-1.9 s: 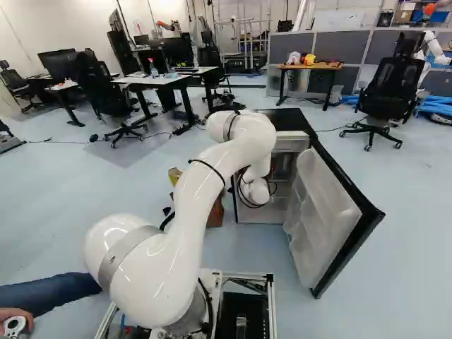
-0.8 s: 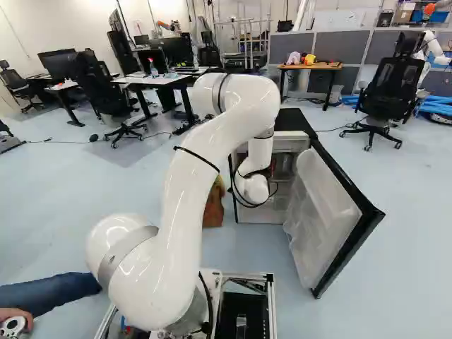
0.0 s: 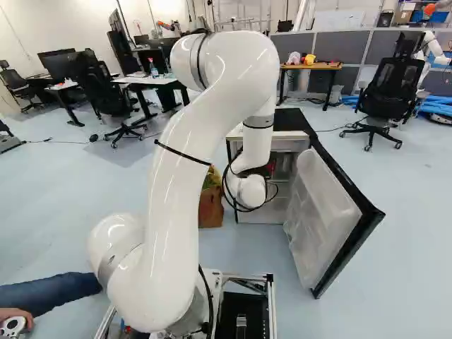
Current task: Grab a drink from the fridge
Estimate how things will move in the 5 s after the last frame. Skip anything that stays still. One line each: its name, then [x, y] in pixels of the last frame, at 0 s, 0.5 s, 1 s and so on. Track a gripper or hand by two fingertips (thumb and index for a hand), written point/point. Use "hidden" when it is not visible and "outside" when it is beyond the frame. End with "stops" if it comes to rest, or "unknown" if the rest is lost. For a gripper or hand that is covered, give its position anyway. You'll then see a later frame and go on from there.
red soda can: hidden hidden hidden hidden [258, 159] [258, 155] [259, 153] [259, 149] [259, 139] [259, 128] [259, 122]
robot gripper: [251, 165]/[263, 165] [252, 166]/[264, 166] [252, 165]/[265, 165] [252, 161]/[265, 161] [252, 157]/[265, 157] [251, 153]/[265, 153] [252, 150]/[266, 151] [252, 145]/[266, 146] [252, 135]/[266, 136] [252, 125]/[266, 125] [252, 119]/[265, 119]

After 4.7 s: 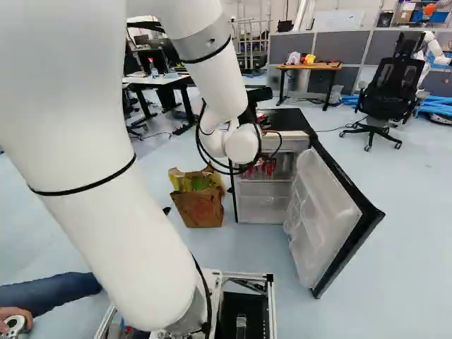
robot gripper: [252, 121]/[266, 121] [251, 118]/[265, 117] [251, 115]/[263, 114] [251, 115]/[263, 114] [252, 115]/[264, 114] [252, 115]/[264, 115] [252, 116]/[265, 115] [252, 116]/[266, 116] [246, 117]/[271, 117] [244, 119]/[273, 119] [249, 121]/[281, 122]

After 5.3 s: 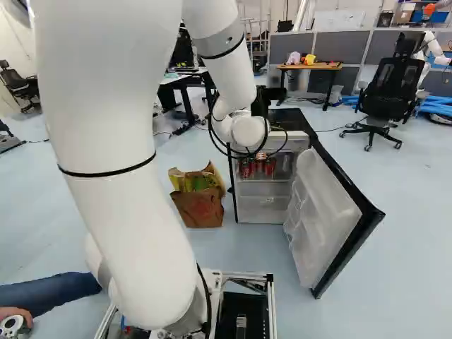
robot gripper: [252, 123]/[285, 124] [263, 125]/[298, 126] [276, 127]/[315, 129] [292, 131]/[332, 136] [307, 135]/[348, 145] [320, 141]/[362, 156] [332, 147]/[374, 166] [344, 155]/[385, 179] [356, 163]/[395, 193] [365, 171]/[403, 205] [367, 176]/[403, 213]
human hand on the left: [1, 325]/[31, 326] [1, 325]/[31, 326] [1, 325]/[31, 326] [1, 325]/[31, 326] [1, 325]/[30, 326] [1, 325]/[30, 326] [1, 325]/[30, 326] [1, 313]/[30, 310] [2, 299]/[30, 293] [3, 290]/[30, 281] [3, 288]/[30, 281]

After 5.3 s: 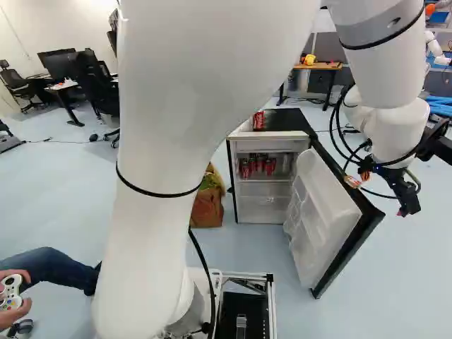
black mini fridge door: [328, 217] [328, 217] [323, 217] [319, 218] [314, 218] [307, 218] [298, 215] [293, 211] [289, 208] [285, 205] [281, 202]
robot gripper: [364, 177]/[400, 214] [359, 179]/[394, 217] [353, 181]/[388, 220] [347, 183]/[382, 222] [340, 185]/[375, 225] [331, 185]/[364, 224] [320, 186]/[354, 224] [310, 185]/[344, 221] [299, 185]/[335, 217] [289, 184]/[326, 212] [280, 180]/[318, 204]

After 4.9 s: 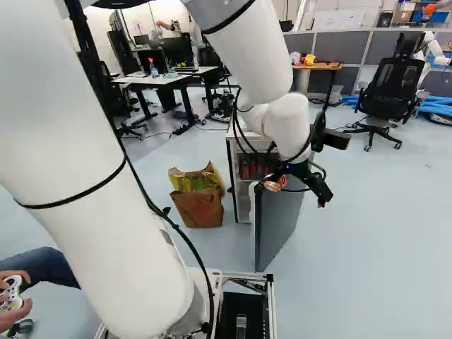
black mini fridge door: [282, 203] [279, 200] [276, 197] [275, 194] [273, 192] [271, 189] [270, 186] [270, 183] stops
robot gripper: [282, 182]/[320, 206] [273, 176]/[312, 196] [265, 171]/[304, 185] [259, 167]/[297, 176] [253, 163]/[290, 167] [248, 159]/[283, 159] [246, 155]/[279, 151] [245, 152]/[277, 148] stops

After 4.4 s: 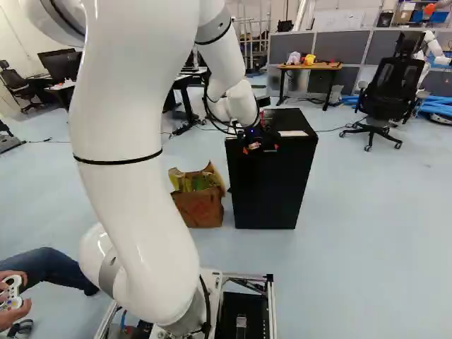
robot gripper: [245, 151]/[276, 146] [245, 151]/[276, 146] [245, 150]/[276, 146] [244, 150]/[275, 145] [244, 150]/[275, 145] [244, 150]/[275, 145] [243, 152]/[275, 148] [240, 151]/[273, 146] [236, 145]/[271, 135] [234, 135]/[267, 128] [234, 129]/[266, 124]

